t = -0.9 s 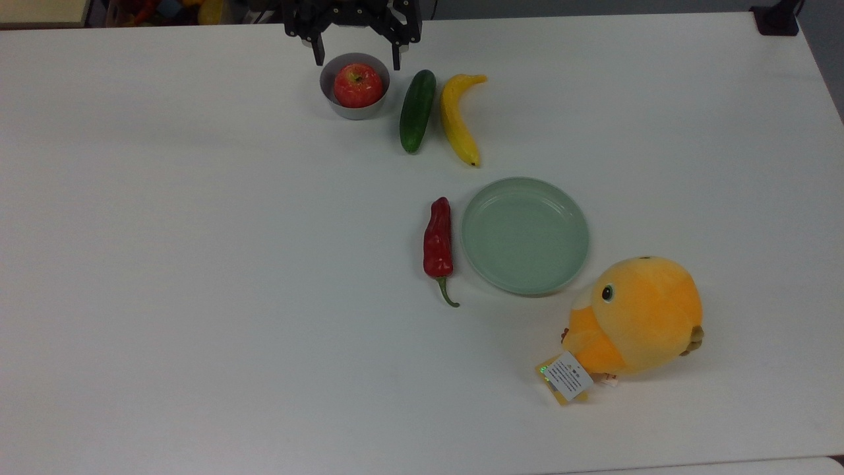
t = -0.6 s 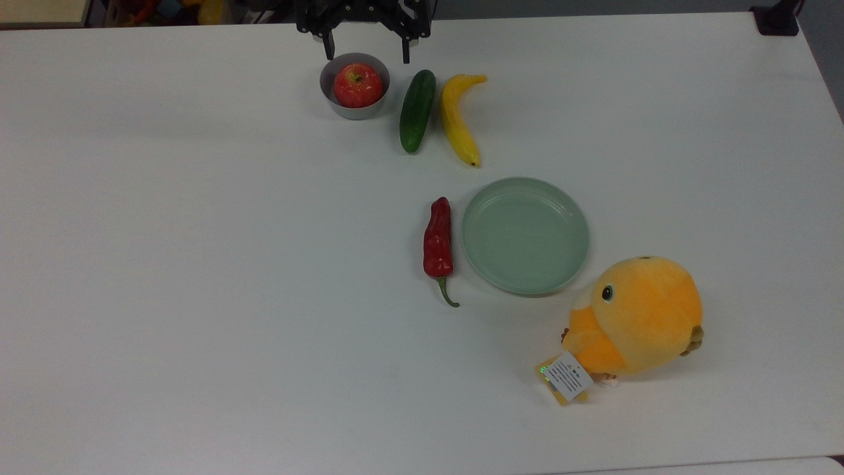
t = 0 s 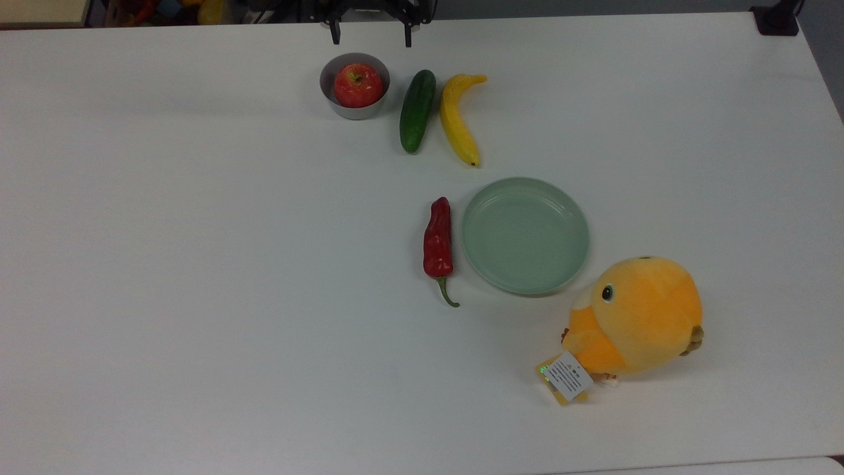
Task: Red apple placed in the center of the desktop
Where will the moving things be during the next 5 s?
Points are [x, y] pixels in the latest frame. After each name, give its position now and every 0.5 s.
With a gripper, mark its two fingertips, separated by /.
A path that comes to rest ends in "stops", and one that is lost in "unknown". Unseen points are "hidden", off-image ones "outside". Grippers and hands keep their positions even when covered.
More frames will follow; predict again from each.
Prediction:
red apple: [357, 86] [357, 86] [357, 86] [357, 86] [357, 86] [357, 87] [362, 85] [362, 69] [357, 54] [351, 56] [344, 63]
gripper: [340, 39]/[405, 42] [333, 38]/[390, 39] [320, 59]/[374, 56] [326, 66]/[378, 61] [328, 74]/[379, 68] [337, 78]/[376, 73] [338, 78]/[377, 73] [341, 55]/[379, 47] [338, 46]/[377, 37] [327, 46]/[370, 39] [322, 46]/[366, 40]

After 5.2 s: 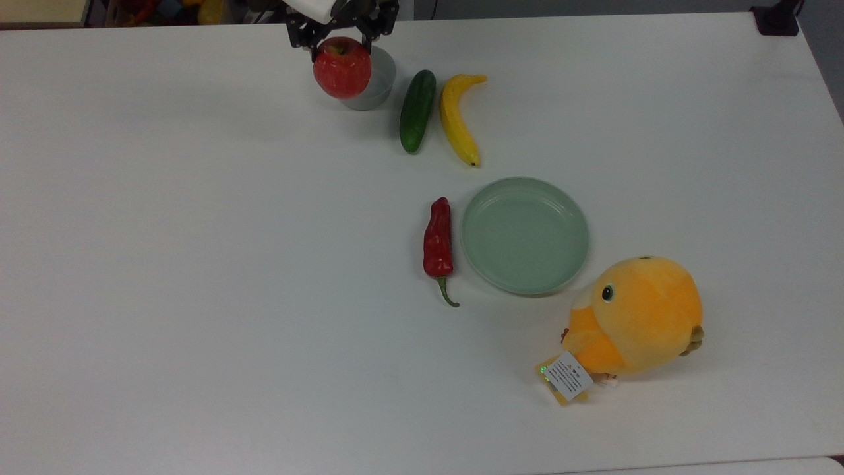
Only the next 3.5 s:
red apple: [342, 67] [343, 131] [346, 164] [349, 177] stops
gripper: [318, 52]/[364, 47] [317, 129]/[363, 127] [324, 156]/[367, 153] [325, 161]/[372, 157] [320, 158]/[376, 156] [316, 75]/[382, 79] [320, 44]/[390, 53] [317, 47]/[385, 58]

